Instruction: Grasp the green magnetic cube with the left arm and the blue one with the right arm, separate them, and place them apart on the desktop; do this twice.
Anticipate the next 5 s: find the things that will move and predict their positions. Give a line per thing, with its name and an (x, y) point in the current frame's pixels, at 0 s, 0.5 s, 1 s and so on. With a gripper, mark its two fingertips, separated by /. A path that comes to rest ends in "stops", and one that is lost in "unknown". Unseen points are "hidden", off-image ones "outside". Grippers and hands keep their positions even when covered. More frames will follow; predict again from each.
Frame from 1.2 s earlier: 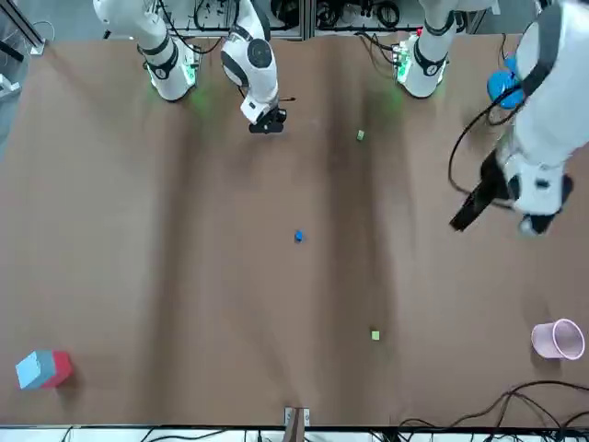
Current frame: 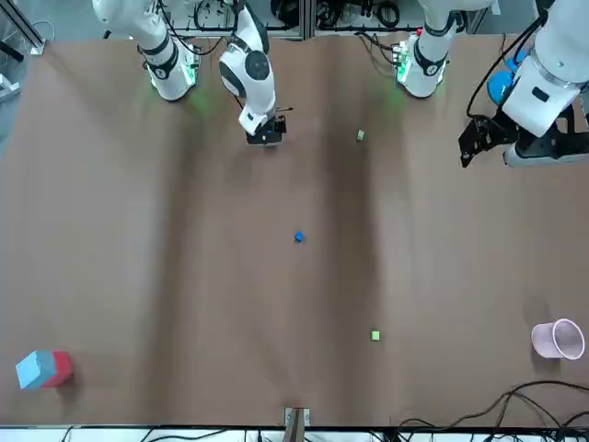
left gripper: (274, 134)/(264, 135) (285, 174)/(271, 175) (296, 213)/(278, 215) (304, 237)/(284, 239) (306, 238)/(289, 240) (306, 238)/(293, 239) (305, 238)/(295, 240) (305, 239)/(295, 240) (293, 263)/(284, 265) (281, 287)/(272, 289) (272, 309)/(263, 311)

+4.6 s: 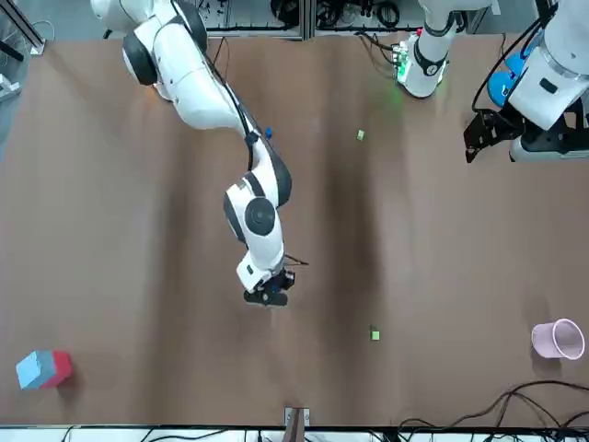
left gripper: (279, 292)/(270, 294) (270, 313)/(261, 315) (269, 322)/(260, 324) (269, 322)/(259, 324) (273, 320)/(251, 323) (239, 298)/(208, 302) (166, 234)/(127, 234) (132, 196)/(93, 197) (112, 172)/(73, 174) stops
right gripper: (468, 162)/(513, 161) (468, 162)/(513, 161) (468, 162)/(513, 161) (468, 162)/(513, 161) (468, 162)/(513, 161) (468, 162)/(513, 161) (469, 162)/(514, 161) (469, 162)/(514, 161) (470, 162)/(514, 161) (477, 165)/(521, 162) (487, 168)/(528, 164)

